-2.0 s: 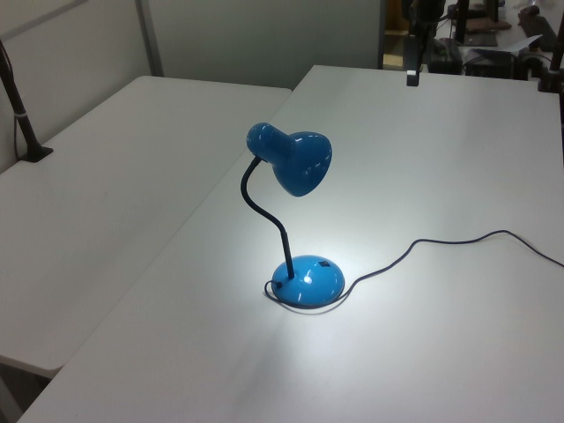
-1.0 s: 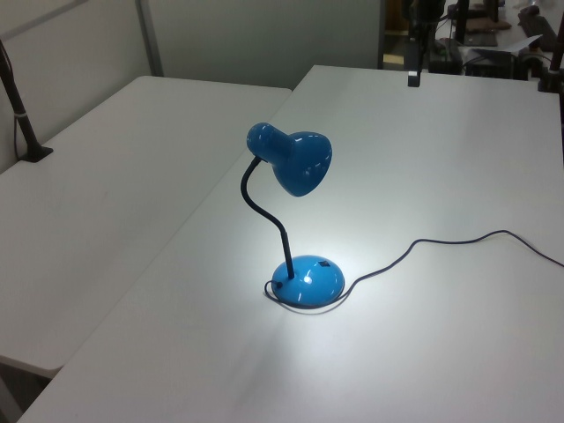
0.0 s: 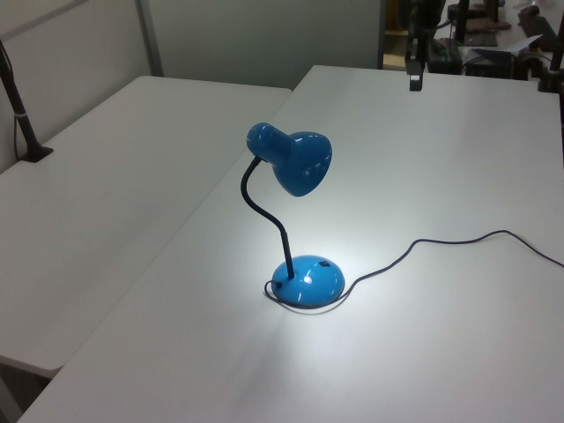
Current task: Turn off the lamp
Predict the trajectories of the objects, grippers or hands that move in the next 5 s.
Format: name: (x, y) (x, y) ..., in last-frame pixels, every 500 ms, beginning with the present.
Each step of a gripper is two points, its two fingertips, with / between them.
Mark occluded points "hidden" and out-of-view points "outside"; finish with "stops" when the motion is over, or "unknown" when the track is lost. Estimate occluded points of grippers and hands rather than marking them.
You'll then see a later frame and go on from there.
gripper: (417, 95)/(417, 95) (392, 151)/(392, 151) (371, 190)/(371, 190) (345, 211)/(346, 211) (339, 236)/(339, 236) (335, 249)/(335, 249) (332, 259)/(332, 260) (328, 262)/(328, 262) stops

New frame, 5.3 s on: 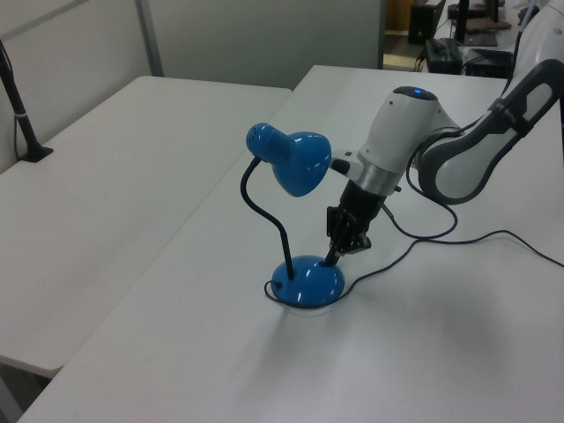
gripper: (327, 264)/(328, 264) (341, 264)/(341, 265) (365, 237)/(365, 238) (389, 199)/(389, 200) (398, 152)/(398, 152) (399, 108)/(398, 108) (402, 93)/(401, 93) (402, 93)/(401, 93) (403, 92)/(402, 92) (406, 88)/(399, 96) (413, 77)/(396, 97)

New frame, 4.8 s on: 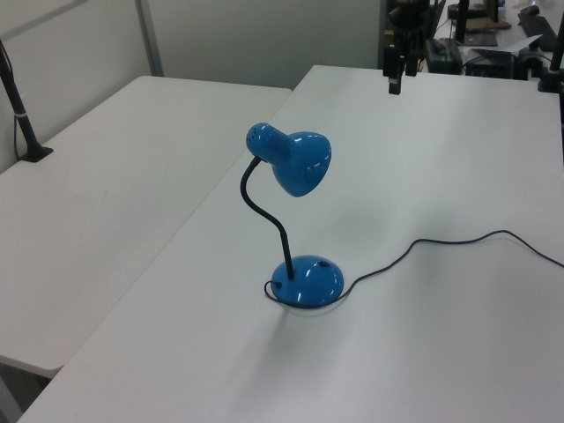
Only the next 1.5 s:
gripper: (412, 81)/(396, 98) (415, 76)/(400, 97) (419, 71)/(407, 92) (418, 69)/(406, 90)

